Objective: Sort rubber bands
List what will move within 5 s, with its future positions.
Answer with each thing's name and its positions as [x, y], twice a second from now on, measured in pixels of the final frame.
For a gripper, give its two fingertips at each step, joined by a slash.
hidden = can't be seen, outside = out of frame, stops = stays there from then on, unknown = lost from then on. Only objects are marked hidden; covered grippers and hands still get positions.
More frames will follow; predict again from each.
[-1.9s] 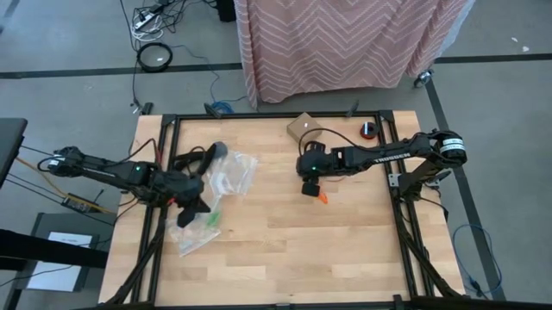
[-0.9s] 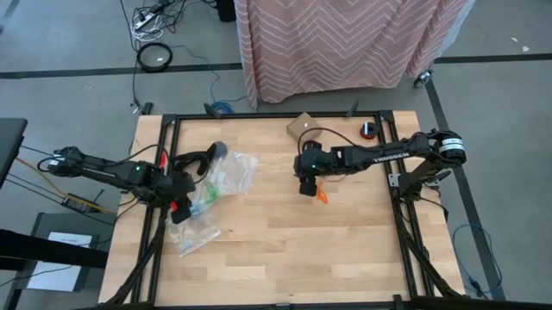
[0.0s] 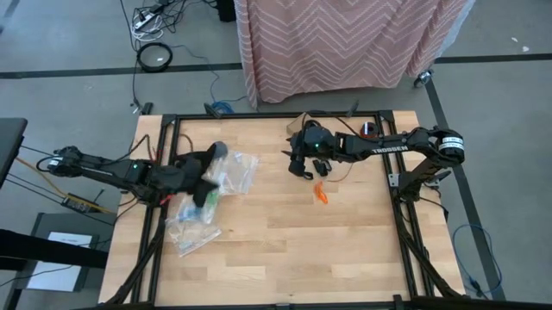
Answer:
empty clear zip bag: [233, 173] [233, 173] [233, 173] [233, 173] [240, 171] [247, 168] [249, 167] [252, 167] stops
robot's left gripper: [218, 186]/[219, 188] [214, 168]/[217, 170] [215, 173]/[218, 174] [213, 175]/[216, 176] [217, 178]/[219, 179] [231, 180]/[233, 180] [246, 170]/[246, 170] [247, 170]/[247, 170] [243, 173]/[243, 173] [241, 175]/[241, 175] [241, 177]/[241, 177]
robot's right gripper: [282, 152]/[286, 142] [282, 155]/[285, 145] [284, 160]/[286, 151] [284, 162]/[286, 152] [282, 165]/[284, 155] [281, 167]/[283, 157] [280, 168]/[282, 158] [276, 181]/[276, 170] [270, 185]/[268, 175] stops

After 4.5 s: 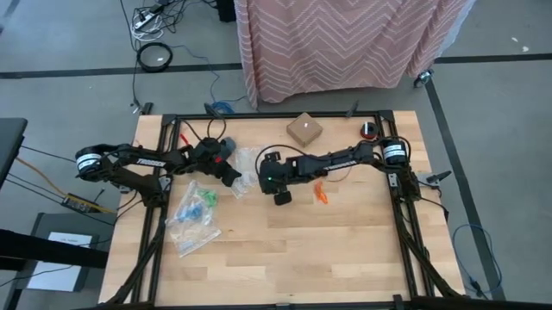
empty clear zip bag: [254, 167] [254, 166] [255, 166] [257, 166] [261, 166] [261, 166] [261, 166] [261, 164] [261, 163] [261, 169] [263, 176]
clear zip bag with white label: [239, 175] [239, 175] [239, 175] [239, 175] [239, 175] [239, 175] [240, 177] [240, 182] [242, 182] [243, 185] [246, 189]
robot's left gripper: [241, 175]/[241, 175] [241, 177]/[241, 177] [241, 179]/[242, 179] [243, 171]/[243, 171] [240, 156]/[240, 157] [243, 146]/[247, 151] [246, 156]/[250, 161] [248, 166]/[248, 166] [245, 160]/[245, 161] [248, 164]/[248, 164] [250, 168]/[250, 169]
robot's right gripper: [268, 184]/[266, 174] [271, 184]/[269, 175] [272, 179]/[272, 179] [283, 177]/[283, 177] [286, 190]/[286, 189] [286, 199]/[286, 188] [287, 202]/[286, 190] [289, 192]/[288, 181] [265, 199]/[263, 187] [264, 191]/[263, 179] [271, 184]/[272, 172]

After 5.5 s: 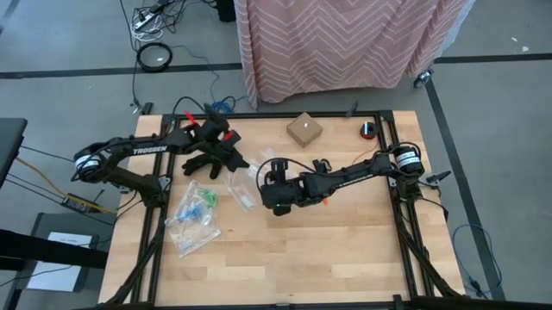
empty clear zip bag: [263, 172] [259, 171] [256, 170] [254, 164] [252, 159] [250, 155] [250, 151] [249, 144] [249, 138] [255, 119] [255, 117]
clear zip bag with white label: [246, 187] [240, 178] [239, 177] [237, 173] [236, 170] [235, 168] [236, 164] stops
robot's left gripper: [249, 166]/[249, 166] [243, 158]/[243, 158] [239, 156]/[239, 156] [236, 150]/[236, 150] [232, 148]/[232, 148] [232, 148]/[232, 148] [233, 144]/[233, 144] [234, 137]/[235, 140] [228, 127]/[232, 133] [234, 120]/[236, 125] [225, 106]/[225, 115]
robot's right gripper: [268, 185]/[268, 176] [262, 172]/[262, 162] [255, 167]/[255, 157] [255, 167]/[255, 157] [253, 161]/[254, 151] [253, 158]/[253, 153] [256, 152]/[256, 152] [262, 140]/[262, 140] [262, 131]/[262, 131] [272, 115]/[272, 115] [277, 113]/[277, 113]

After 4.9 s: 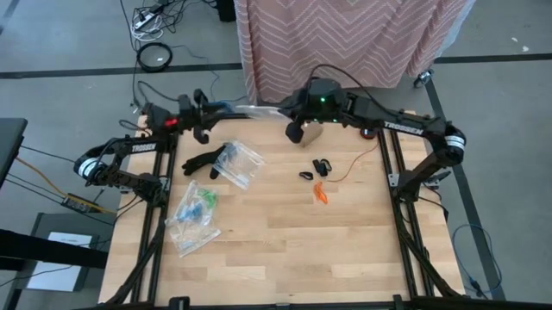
empty clear zip bag: [255, 115] [252, 129] [250, 132] [249, 133] [249, 133] [249, 133] [249, 133] [249, 133] [249, 133] [257, 141] [254, 152]
robot's left gripper: [225, 105]/[226, 113] [228, 110]/[228, 117] [227, 123]/[224, 132] [229, 123]/[227, 133] [231, 122]/[230, 132] [233, 123]/[232, 130] [231, 129]/[231, 130] [232, 125]/[231, 132] [232, 126]/[232, 126] [240, 127]/[240, 127] [247, 139]/[247, 139]
robot's right gripper: [278, 111]/[278, 111] [273, 124]/[273, 124] [272, 126]/[272, 126] [271, 127]/[271, 127] [271, 127]/[271, 127] [270, 128]/[270, 128] [270, 128]/[270, 128] [270, 128]/[270, 128] [270, 128]/[270, 128] [278, 139]/[279, 131] [264, 143]/[267, 132]

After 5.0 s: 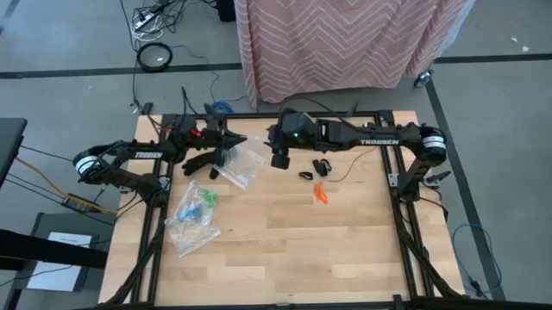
robot's left gripper: [247, 139]/[247, 139] [250, 146]/[250, 146] [253, 150]/[253, 150] [253, 149]/[253, 149] [253, 149]/[253, 149] [253, 149]/[253, 149] [250, 143]/[250, 143] [246, 136]/[246, 136] [247, 138]/[247, 138] stops
robot's right gripper: [264, 143]/[267, 132] [261, 152]/[262, 143] [260, 151]/[262, 143] [260, 154]/[261, 146] [262, 151]/[262, 148] [264, 150]/[264, 150] [270, 147]/[270, 147] [274, 143]/[274, 143] [267, 149]/[268, 138] [264, 147]/[265, 137] [266, 144]/[266, 139]

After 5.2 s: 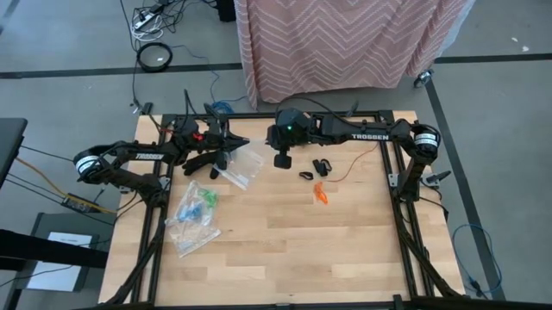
robot's left gripper: [249, 141]/[249, 141] [249, 140]/[249, 140] [245, 134]/[245, 134] [244, 133]/[244, 133] [243, 130]/[243, 130] [244, 139]/[244, 139] [249, 150]/[249, 150] [253, 153]/[253, 153] stops
robot's right gripper: [267, 142]/[267, 142] [273, 142]/[273, 142] [281, 142]/[281, 142] [283, 142]/[283, 142] [281, 147]/[282, 139] [284, 121]/[284, 120] [273, 155]/[273, 155] [267, 159]/[267, 159] [271, 151]/[271, 151] [269, 155]/[269, 155] [268, 156]/[268, 156]

